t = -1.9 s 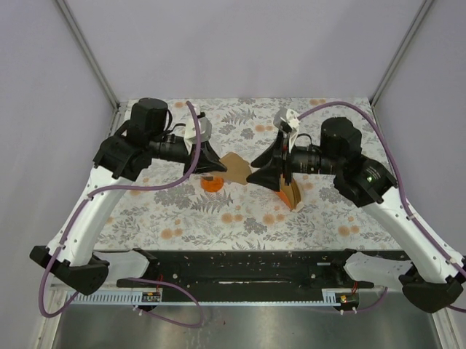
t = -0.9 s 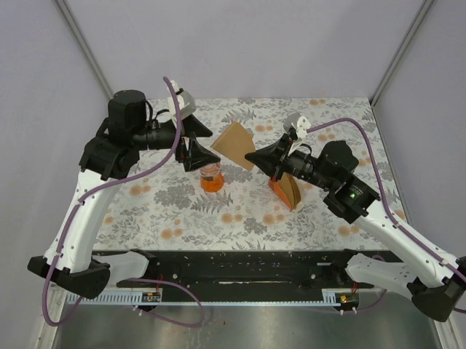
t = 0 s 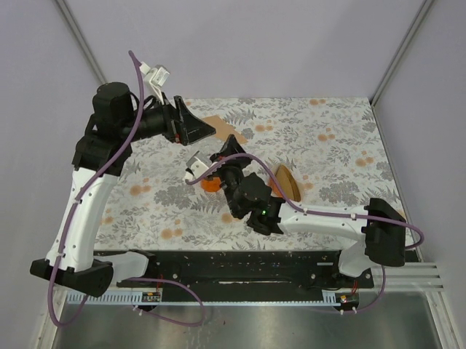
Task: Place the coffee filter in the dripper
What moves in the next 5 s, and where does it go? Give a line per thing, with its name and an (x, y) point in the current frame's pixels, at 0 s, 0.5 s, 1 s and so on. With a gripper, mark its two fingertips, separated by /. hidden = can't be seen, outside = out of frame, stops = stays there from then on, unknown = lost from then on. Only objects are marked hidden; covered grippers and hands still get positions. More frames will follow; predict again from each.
brown paper coffee filter: (221, 130) (219, 124) (218, 124) (217, 150) (217, 167) (216, 167) (228, 165) stops
robot's left gripper: (200, 123)/(215, 128) (212, 130)/(212, 130) (208, 130)/(208, 130) (208, 155)/(208, 155) (205, 175)/(205, 175) (202, 160)/(204, 187) (200, 166)/(200, 180) (206, 170)/(206, 173) (206, 170)/(206, 170) (206, 165)/(206, 172) (207, 167)/(207, 168)
robot's right gripper: (231, 135)/(231, 135) (227, 135)/(229, 133) (227, 165)/(246, 138) (226, 170)/(237, 141) (219, 180)/(221, 166) (214, 174)/(214, 174) (226, 173)/(226, 173) (223, 172)/(223, 172) (223, 173)/(223, 173) stops

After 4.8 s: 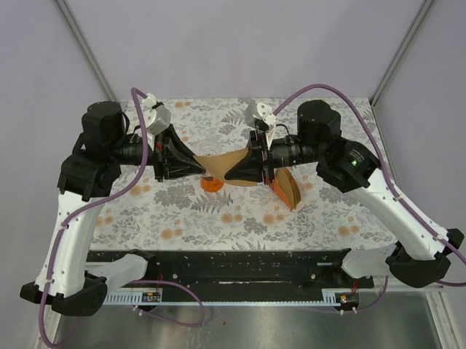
robot's left gripper: (207, 165)/(206, 168) (207, 174)/(206, 175) (206, 177)/(205, 179) (206, 176)/(206, 176) (206, 165)/(206, 165) (207, 162)/(207, 162) (210, 164)/(210, 166) (208, 167)/(207, 172) (205, 167)/(204, 168) (204, 163)/(204, 163) (204, 157)/(204, 157)
robot's right gripper: (225, 175)/(225, 175) (226, 175)/(226, 175) (226, 174)/(226, 174) (225, 173)/(225, 173) (224, 173)/(224, 173) (223, 172)/(223, 172) (222, 170)/(222, 170) (223, 167)/(223, 167) stops

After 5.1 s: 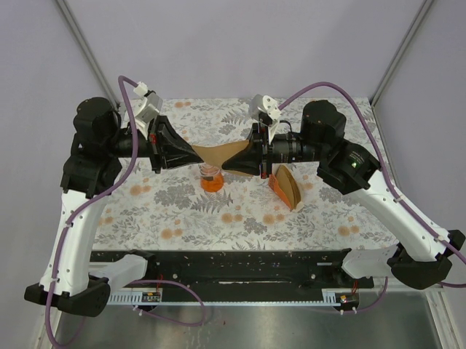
brown paper coffee filter: (226, 157) (226, 157) (224, 157) (222, 156) (219, 154) (218, 153) (217, 154) (211, 136) (206, 137) stops
robot's left gripper: (204, 156)/(204, 156) (205, 161)/(205, 162) (206, 164)/(206, 166) (206, 162)/(206, 167) (209, 156)/(208, 159) (207, 152)/(207, 152) (206, 152)/(206, 152) (199, 140)/(199, 140) (195, 134)/(195, 134) stops
robot's right gripper: (222, 164)/(222, 164) (222, 165)/(222, 165) (221, 166)/(221, 166) (217, 162)/(217, 162) (212, 160)/(212, 160) (211, 160)/(211, 160) (214, 160)/(219, 148) (234, 135)/(251, 123) (192, 152)/(202, 142) (193, 143)/(199, 137) (194, 139)/(200, 133)

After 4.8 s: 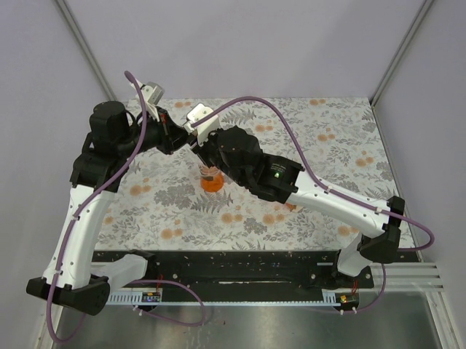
brown paper coffee filter: (203, 137) (202, 136) (196, 133) (191, 131) (198, 136) (200, 138) (202, 137) (206, 133) (202, 130) (197, 128) (193, 128)
robot's left gripper: (195, 134)/(195, 134) (195, 134)/(195, 134) (193, 132)/(193, 132) (189, 132)/(189, 132) (187, 137)/(187, 137) (193, 141)/(193, 141) (189, 137)/(190, 138) (190, 130)/(202, 137) (191, 124)/(199, 127) (188, 123)/(199, 126) (190, 122)/(197, 123)
robot's right gripper: (193, 140)/(199, 134) (196, 136)/(202, 131) (194, 136)/(200, 131) (202, 131)/(202, 131) (204, 131)/(205, 130) (195, 134)/(204, 126) (205, 129)/(205, 129) (208, 124)/(208, 124) (206, 124)/(206, 124) (202, 122)/(202, 122) (200, 121)/(200, 121)

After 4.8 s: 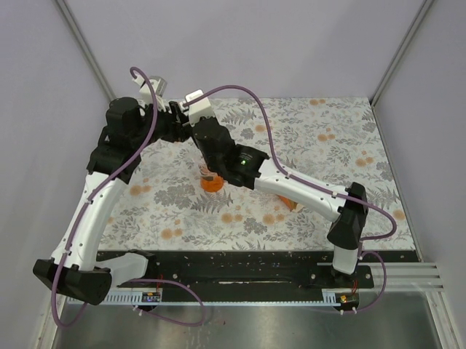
brown paper coffee filter: (194, 127) (191, 129) (191, 132) (193, 135) (194, 134) (194, 133) (203, 129) (208, 128) (206, 135) (208, 147) (206, 149)
robot's left gripper: (188, 121)/(199, 123) (188, 124)/(191, 125) (190, 125)/(190, 125) (187, 127)/(187, 127) (187, 128)/(187, 128) (184, 128)/(184, 128) (182, 129)/(185, 131) (173, 124)/(187, 131) (167, 128)/(185, 132) (178, 136)/(196, 136) (187, 139)/(196, 139)
robot's right gripper: (201, 120)/(201, 120) (200, 124)/(200, 124) (197, 126)/(197, 126) (207, 124)/(207, 124) (203, 125)/(209, 121) (207, 123)/(207, 123) (214, 125)/(214, 125) (215, 123)/(215, 123) (213, 134)/(213, 134) (212, 148)/(212, 148) (212, 150)/(212, 150)

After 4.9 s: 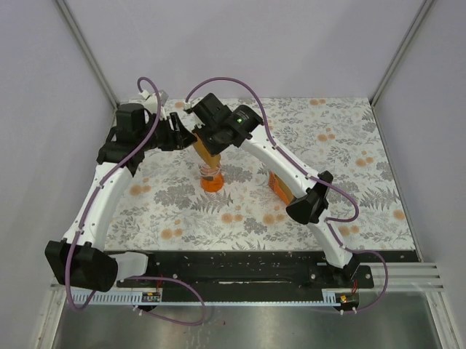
robot's left gripper: (186, 139)/(196, 138) (189, 139)/(190, 139) (189, 140)/(189, 140) (189, 140)/(189, 140) (187, 140)/(192, 140) (170, 136)/(188, 137) (168, 142)/(183, 141) (178, 149)/(189, 148) (182, 149)/(189, 149) stops
robot's right gripper: (212, 150)/(212, 150) (209, 148)/(213, 145) (202, 141)/(215, 130) (197, 141)/(197, 141) (203, 151)/(203, 151) (205, 155)/(205, 155) (205, 160)/(205, 160) (205, 159)/(205, 159) (204, 158)/(205, 157) (203, 151)/(206, 148) (198, 149)/(204, 143)

